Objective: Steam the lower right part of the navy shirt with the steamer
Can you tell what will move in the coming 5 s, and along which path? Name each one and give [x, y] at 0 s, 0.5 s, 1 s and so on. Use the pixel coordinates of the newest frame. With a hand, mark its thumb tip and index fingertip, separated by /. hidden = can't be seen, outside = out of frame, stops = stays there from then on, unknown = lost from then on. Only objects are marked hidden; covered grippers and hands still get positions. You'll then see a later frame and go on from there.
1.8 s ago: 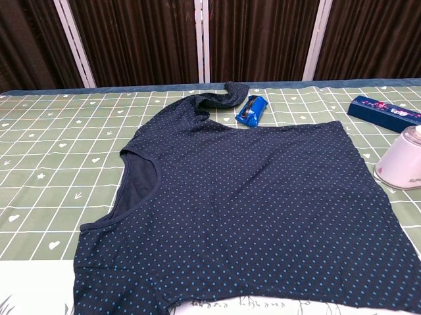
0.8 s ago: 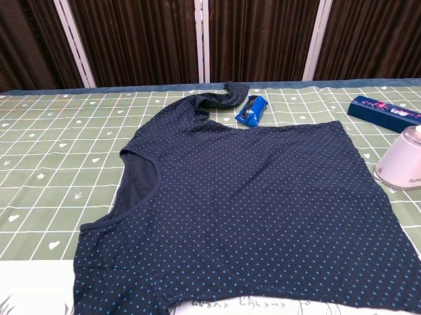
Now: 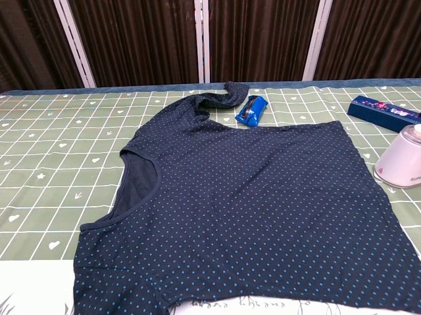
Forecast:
pink handheld steamer: [413, 158] [413, 156] [411, 144] [397, 121] [337, 140] [276, 202] [272, 224] [305, 209] [339, 196] [321, 219] [305, 248]
white and black robot hand: outside outside outside outside [370, 134]/[352, 118] [311, 183]/[280, 169] [305, 204]/[275, 193] [337, 193]/[309, 180] [370, 184]/[344, 170] [355, 203]/[324, 190] [343, 225]/[305, 213]

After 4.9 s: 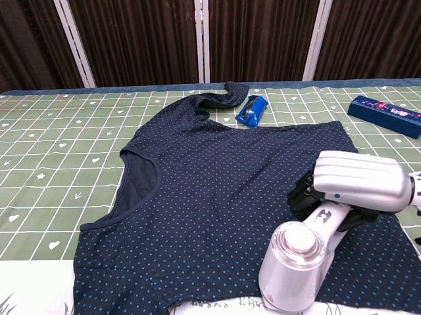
pink handheld steamer: [301, 253] [322, 227] [355, 194] [346, 202] [335, 217] [332, 228] [348, 219] [362, 186] [356, 187] [346, 230] [341, 215]
white and black robot hand: [339, 228]/[301, 217] [357, 210]/[324, 195] [386, 182]/[359, 166] [376, 191]/[350, 175] [371, 205]/[340, 187] [371, 213]/[336, 196] [383, 207]/[351, 188] [394, 177]/[370, 160] [387, 180]/[364, 161] [383, 218]/[350, 197] [383, 205]/[347, 182]

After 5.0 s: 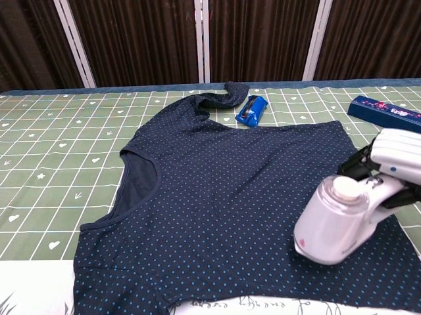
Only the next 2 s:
pink handheld steamer: [341, 215] [372, 140] [407, 146] [409, 150] [409, 150]
white and black robot hand: [383, 205]/[347, 182] [401, 138]/[389, 115] [420, 138]/[414, 112] [420, 131]/[410, 95] outside

